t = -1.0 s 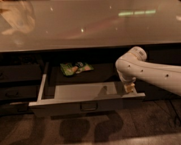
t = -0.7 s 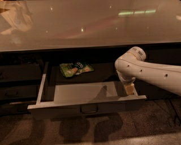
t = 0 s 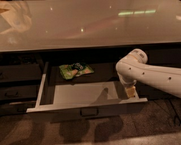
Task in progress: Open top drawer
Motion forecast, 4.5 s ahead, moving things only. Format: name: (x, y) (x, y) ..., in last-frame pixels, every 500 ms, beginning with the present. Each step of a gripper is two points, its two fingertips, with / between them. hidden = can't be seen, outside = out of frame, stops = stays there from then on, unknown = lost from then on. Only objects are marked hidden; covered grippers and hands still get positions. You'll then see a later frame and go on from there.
grey drawer with black handle: (86, 92) (86, 95) (87, 95) (87, 97) (87, 99) (87, 102) (88, 105) stops
green chip bag: (75, 71) (75, 73) (76, 74) (76, 74) (76, 77) (76, 80) (76, 82) stops
robot gripper: (131, 98)/(125, 88) (133, 103)/(127, 92) (133, 104)/(127, 93) (134, 106)/(122, 84) (135, 110)/(121, 82) (136, 114)/(122, 84) (138, 118)/(122, 86) (134, 111)/(118, 79) (130, 103)/(115, 72) (127, 99)/(112, 67)

